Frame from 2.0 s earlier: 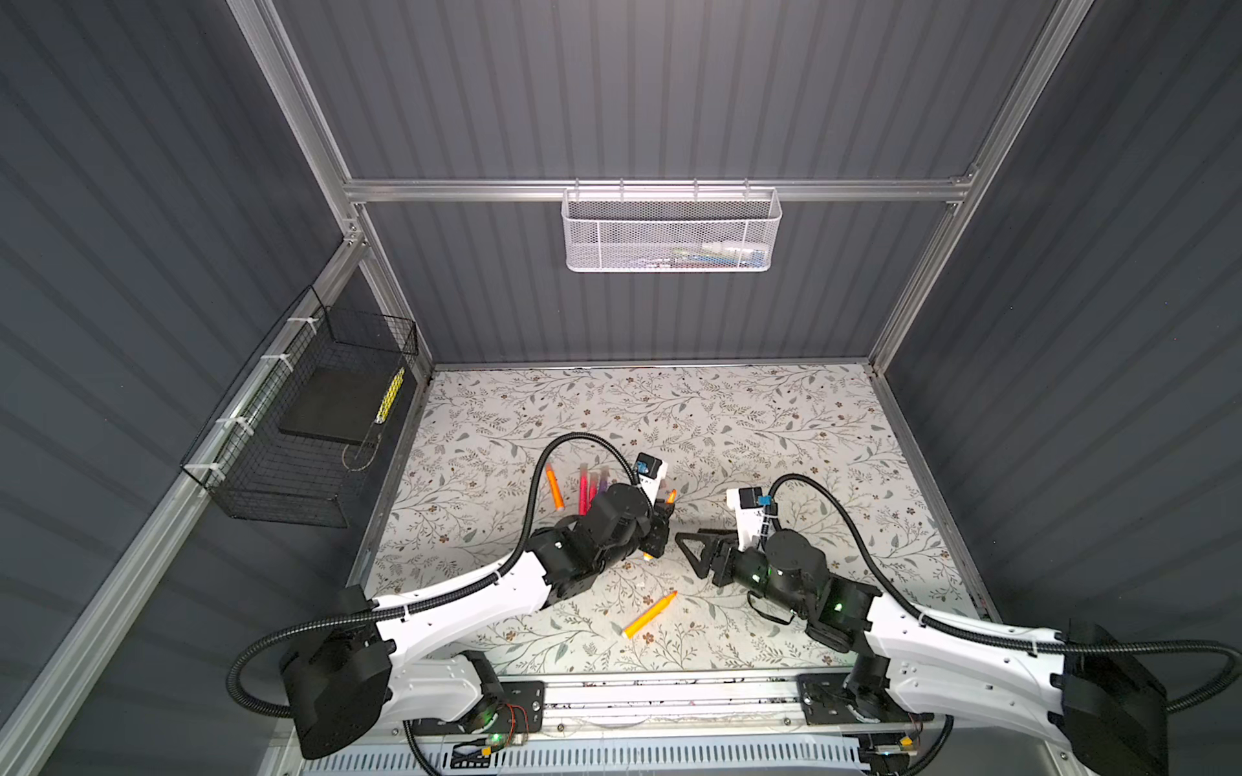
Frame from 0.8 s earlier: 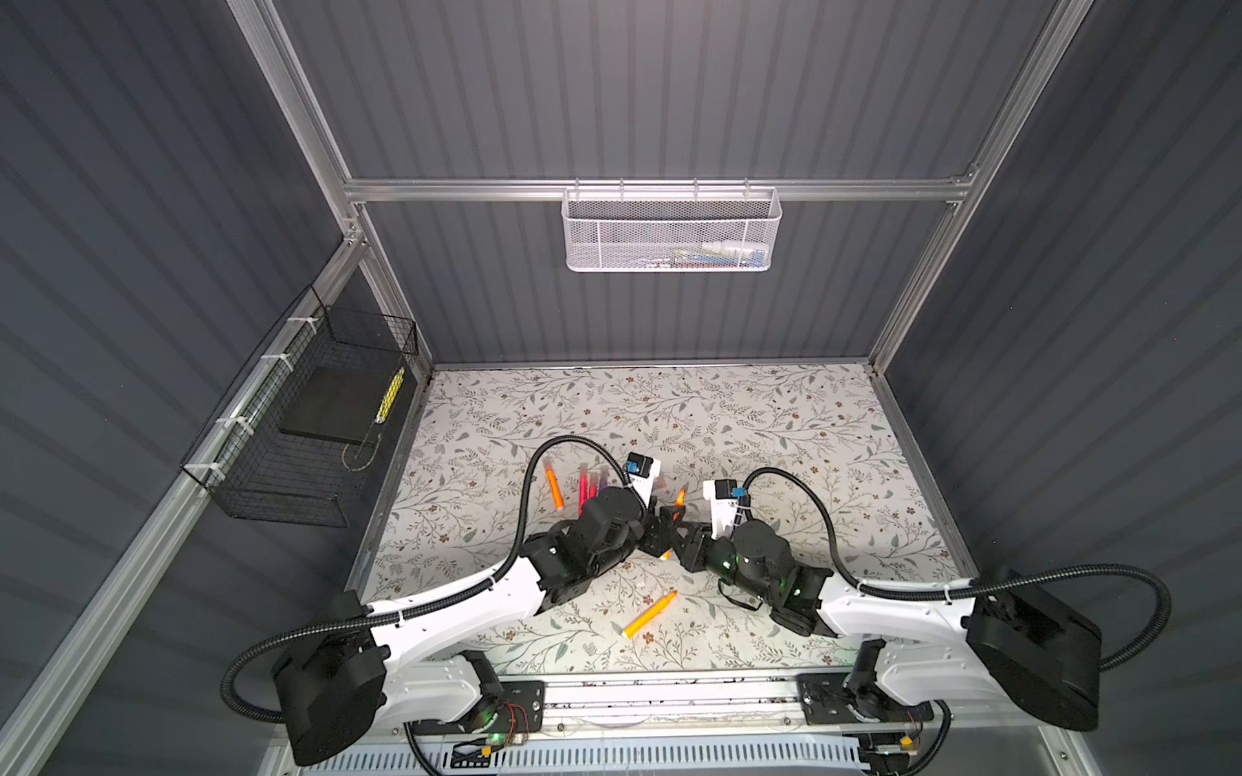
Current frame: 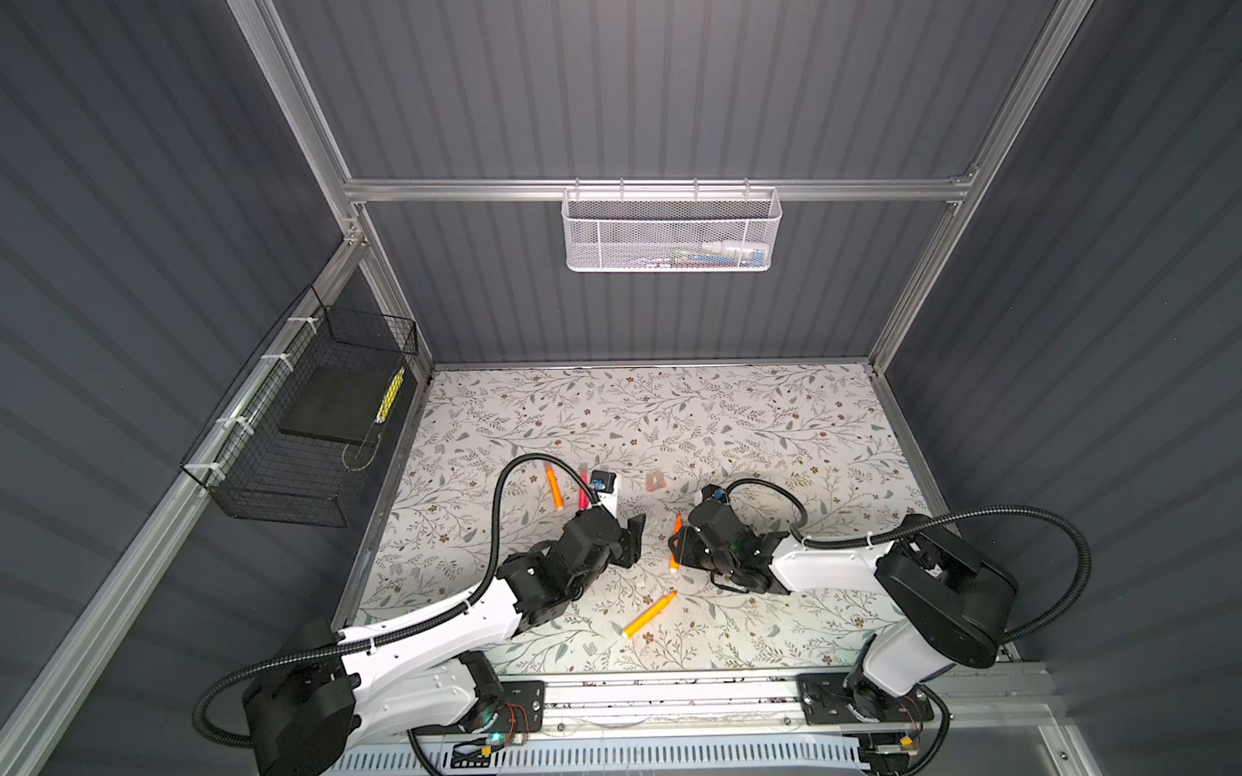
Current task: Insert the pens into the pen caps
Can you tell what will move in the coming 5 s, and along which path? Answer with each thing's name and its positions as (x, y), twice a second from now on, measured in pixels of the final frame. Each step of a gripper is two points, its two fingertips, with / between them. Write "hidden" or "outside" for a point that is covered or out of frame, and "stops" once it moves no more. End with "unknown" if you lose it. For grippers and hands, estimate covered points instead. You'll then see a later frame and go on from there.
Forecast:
orange pen: (675, 537) (656, 535) (646, 535) (646, 535) (649, 534) (657, 532) (667, 529) (665, 516) (657, 517) stops
robot's left gripper: (613, 511)/(644, 518) (638, 541)/(664, 549) (582, 529)/(613, 532) (561, 533)/(594, 534) (559, 534)/(592, 536) (564, 537)/(596, 539) (612, 538)/(637, 545) (647, 535)/(668, 546) (656, 536)/(674, 546) (660, 532)/(668, 536) (659, 531)/(664, 534)
robot's right gripper: (670, 542)/(685, 545) (685, 522)/(707, 528) (653, 511)/(675, 514) (636, 528)/(659, 526) (640, 529)/(654, 528) (643, 528)/(650, 528) (666, 505)/(672, 506) (668, 501)/(672, 502) (655, 507)/(660, 507) stops

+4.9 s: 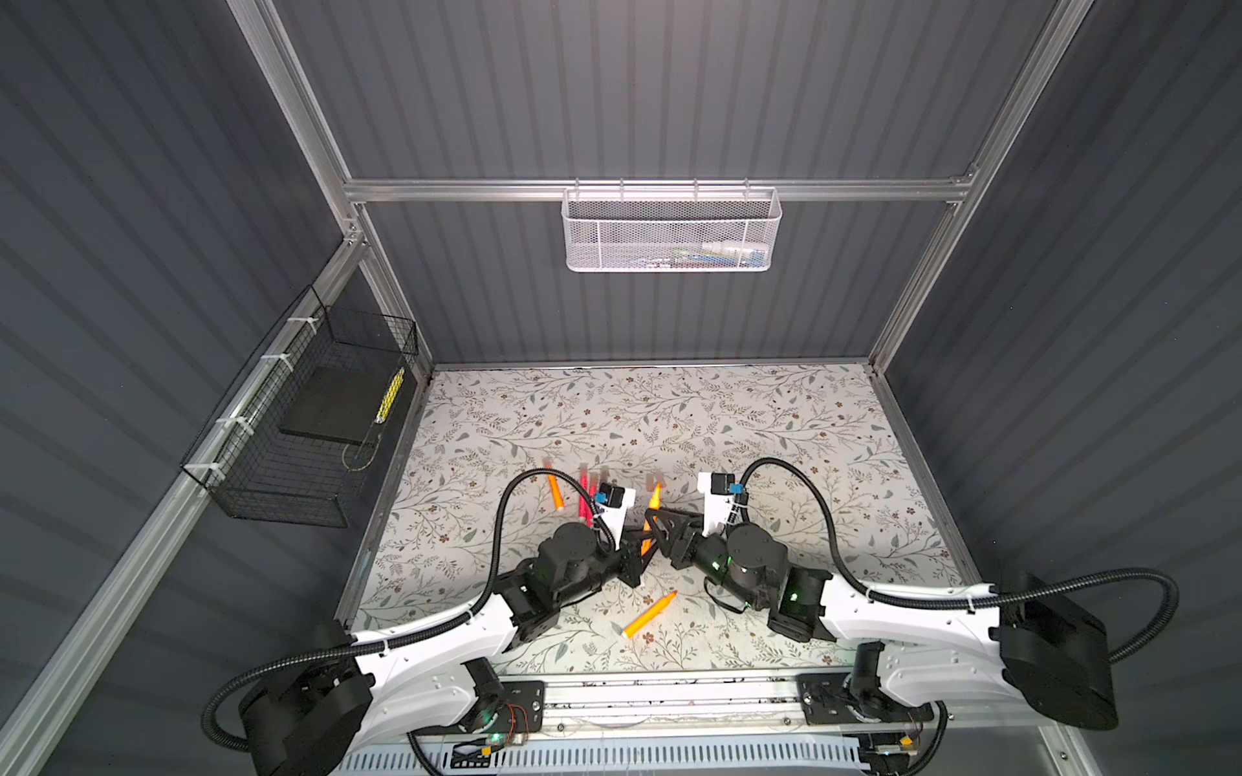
orange pen: (650, 518) (654, 523) (656, 524) (656, 526) (646, 521) (635, 520) (618, 517) (598, 510) stops
robot's left gripper: (659, 531)/(664, 534) (663, 537)/(668, 540) (665, 539)/(670, 543) (664, 539)/(669, 542) (658, 535)/(669, 542) (655, 531)/(661, 534) (611, 510)/(617, 511) (613, 520)/(619, 522) stops
robot's right gripper: (646, 511)/(658, 510) (649, 509)/(667, 507) (653, 512)/(661, 511) (655, 511)/(660, 510) (643, 511)/(647, 511) (639, 511)/(646, 510) (692, 480)/(713, 484) (663, 457)/(685, 458) (653, 469)/(671, 466) (654, 478)/(668, 475) (653, 476)/(661, 475)

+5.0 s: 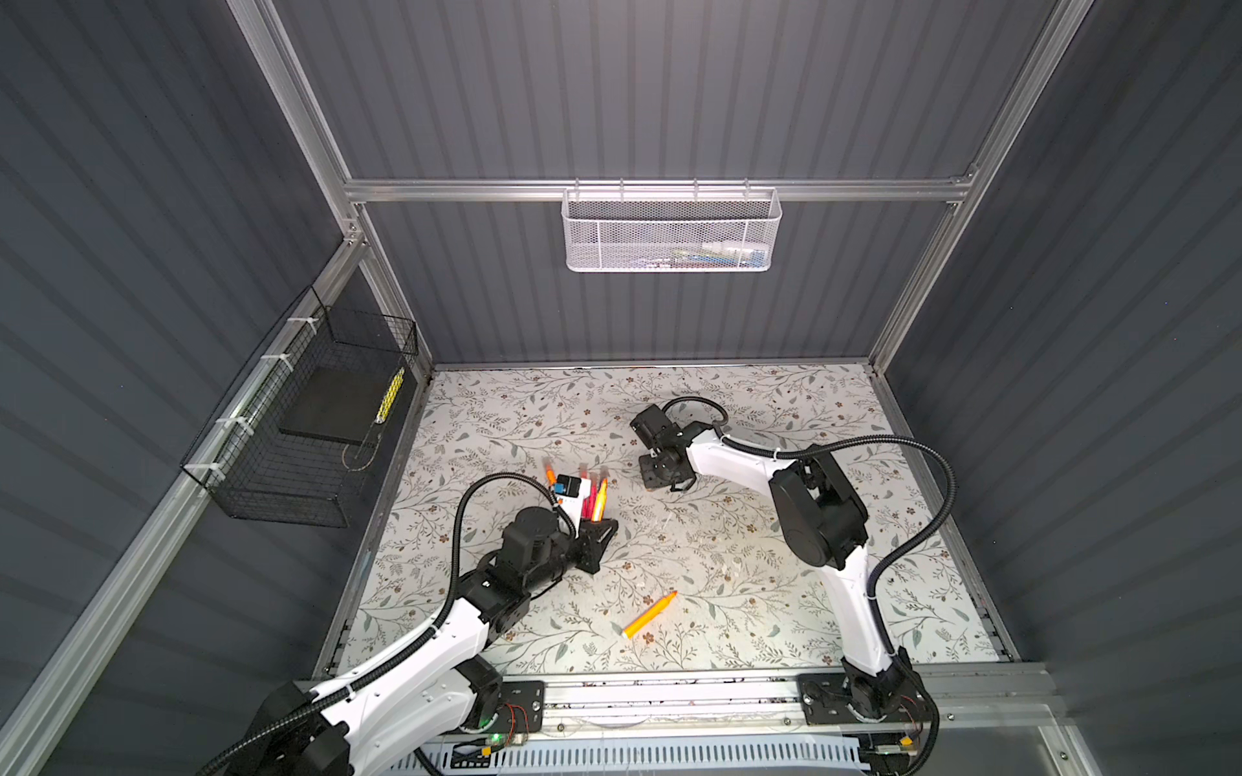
orange pen: (598, 510) (602, 512) (652, 533) (670, 520) (671, 518) (671, 516) (669, 516) (668, 514) (666, 513) (661, 520) (660, 530)
translucent pink pen cap: hidden hidden (708, 477) (691, 475) (685, 479) (689, 471) (681, 476) (679, 479) (679, 482) (679, 490) (679, 504)
robot's left gripper: (611, 523)/(617, 525) (615, 524)/(621, 526) (664, 547)/(669, 551) (682, 537)/(687, 540) (683, 533)/(688, 536) (684, 532)/(689, 535) (684, 531)/(689, 534) (681, 525)/(686, 528) (684, 520)/(688, 523) (677, 527)/(681, 533) (676, 532)/(680, 538)
robot's right gripper: (653, 476)/(663, 474) (667, 482)/(674, 482) (710, 474)/(715, 475) (695, 472)/(698, 473) (687, 474)/(690, 475) (692, 466)/(696, 467) (679, 469)/(682, 470) (678, 475)/(682, 476) (676, 475)/(682, 474) (704, 479)/(717, 476) (675, 481)/(687, 479)

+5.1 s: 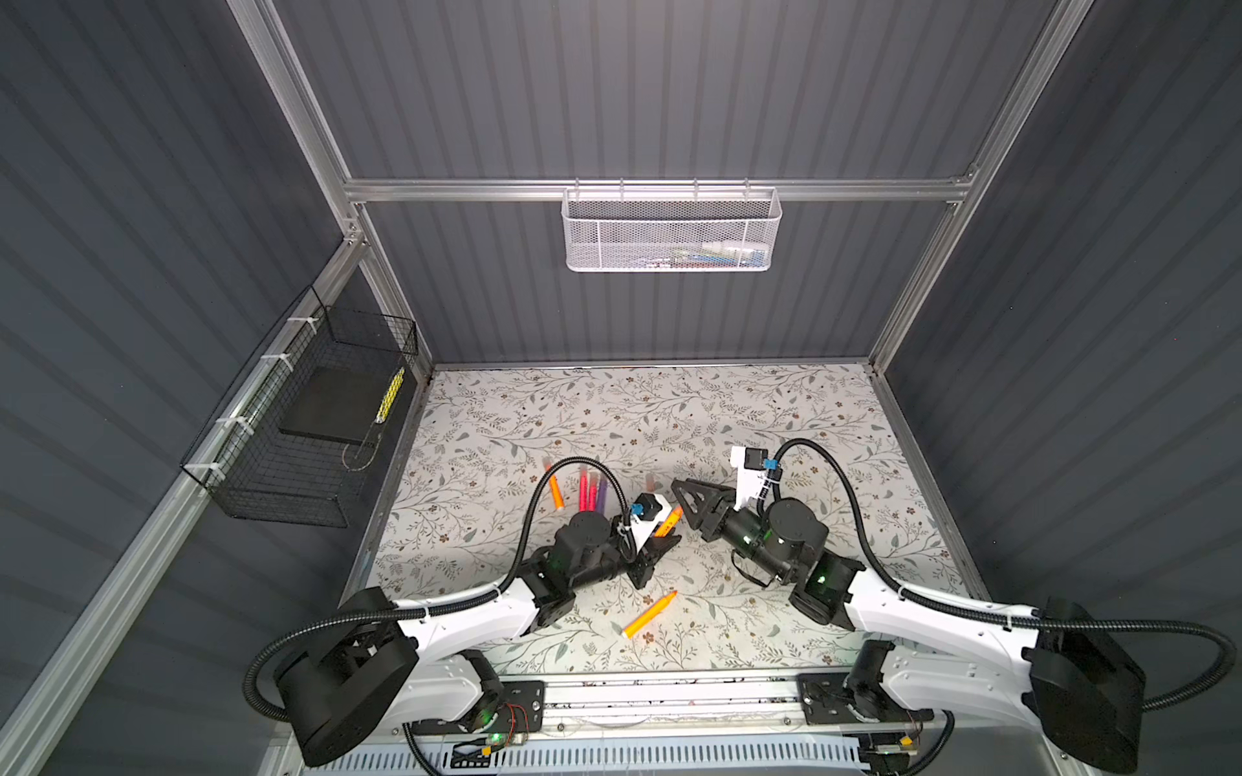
orange pen: (660, 532) (658, 523) (656, 511) (652, 491) (646, 495) hidden hidden hidden hidden (619, 504) (619, 504)
translucent pink pen cap: (679, 506) (678, 499) (677, 487) (674, 466) (670, 470) hidden hidden hidden (625, 477) hidden (625, 477)
robot's left gripper: (676, 532)/(680, 538) (671, 527)/(676, 532) (671, 510)/(675, 516) (664, 488)/(668, 493) (655, 489)/(660, 494) (626, 503)/(632, 506) (623, 509)/(629, 510) (620, 501)/(626, 503) (615, 499)/(626, 501) (614, 465)/(636, 470) (631, 540)/(648, 554)
robot's right gripper: (673, 483)/(685, 481) (673, 483)/(676, 483) (672, 467)/(675, 467) (669, 446)/(672, 446) (665, 451)/(669, 451) (701, 502)/(719, 504) (703, 510)/(723, 513) (701, 511)/(722, 514) (706, 507)/(725, 510) (714, 505)/(733, 509) (758, 491)/(778, 496)

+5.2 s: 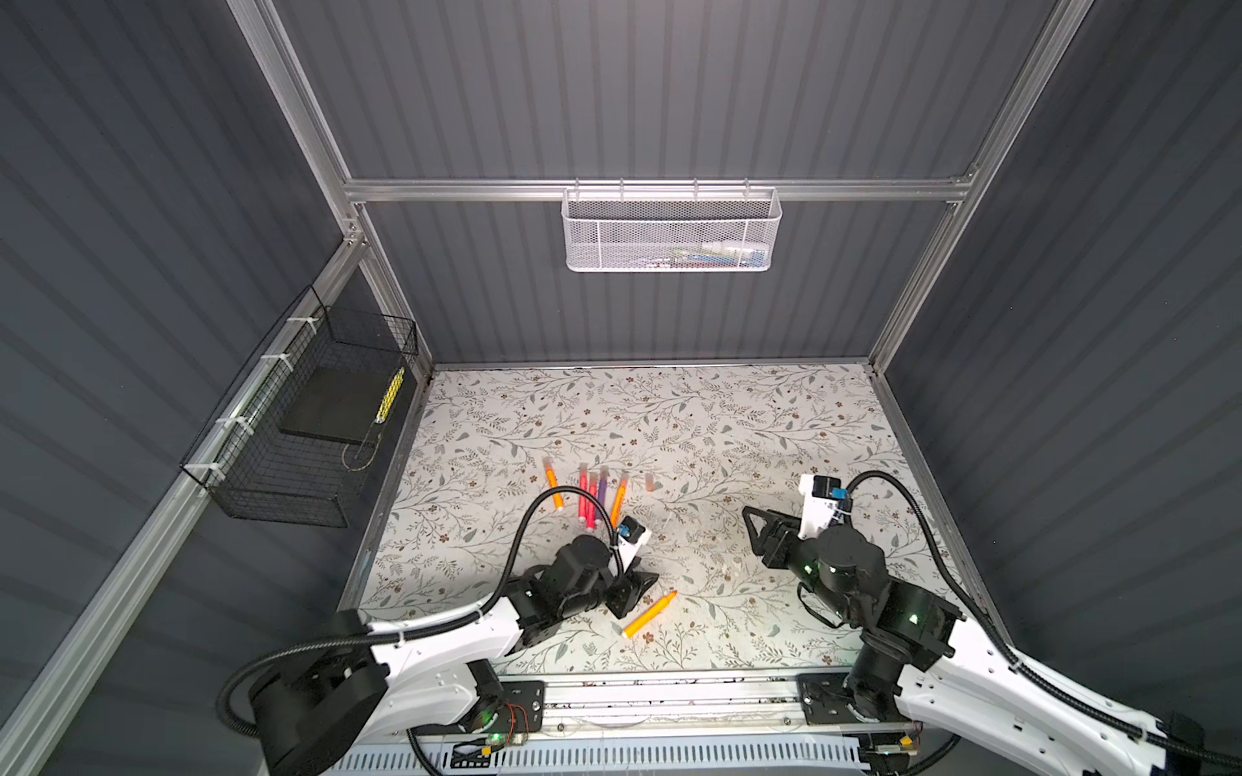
orange pen: (650, 613) (651, 613) (652, 613) (654, 606) (665, 573) (677, 541) (685, 535) (683, 535) (685, 530) (691, 518) (697, 507)
robot's left gripper: (641, 563)/(657, 578) (658, 584)/(673, 601) (654, 591)/(670, 606) (649, 602)/(662, 613) (656, 594)/(661, 599) (686, 521)/(691, 524) (693, 524)/(703, 530) (674, 539)/(687, 549) (677, 540)/(682, 544) (690, 504)/(695, 508) (686, 517)/(691, 521)
robot's right gripper: (744, 508)/(765, 512) (735, 518)/(756, 521) (739, 517)/(758, 519) (742, 519)/(762, 521) (743, 516)/(764, 520) (743, 503)/(764, 509) (748, 498)/(767, 505) (746, 500)/(765, 506) (737, 506)/(754, 514) (699, 505)/(714, 514) (695, 491)/(709, 500)

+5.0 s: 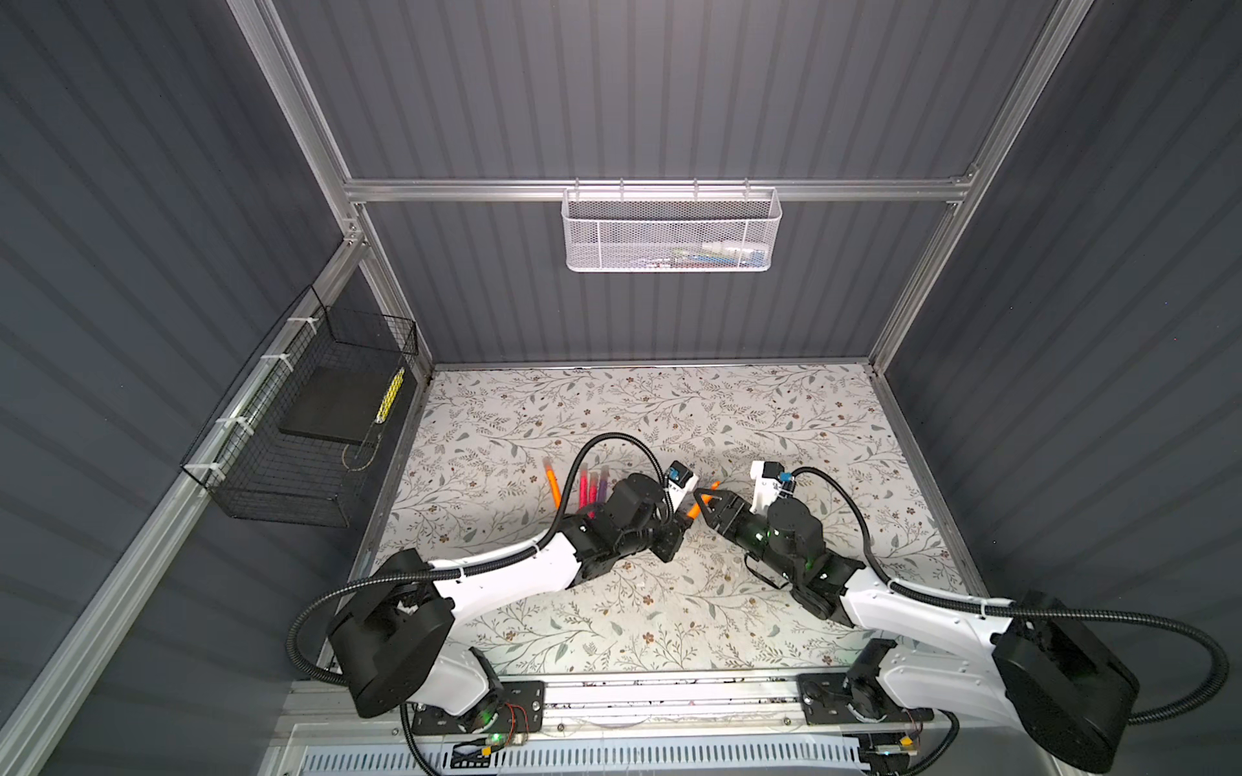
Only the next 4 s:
orange pen: (697, 506) (696, 511) (695, 513) (692, 510) (660, 503) (604, 501) (582, 506) stops
robot's left gripper: (685, 517)/(690, 521) (687, 525)/(691, 529) (686, 523)/(699, 535) (697, 519)/(703, 524) (690, 514)/(695, 518) (600, 504)/(605, 505) (593, 511)/(599, 512) stops
robot's right gripper: (695, 491)/(709, 501) (697, 491)/(703, 495) (695, 493)/(699, 495) (687, 492)/(690, 495) (685, 489)/(696, 496) (666, 455)/(686, 460) (635, 461)/(653, 460) (640, 478)/(655, 476) (645, 483)/(658, 481)

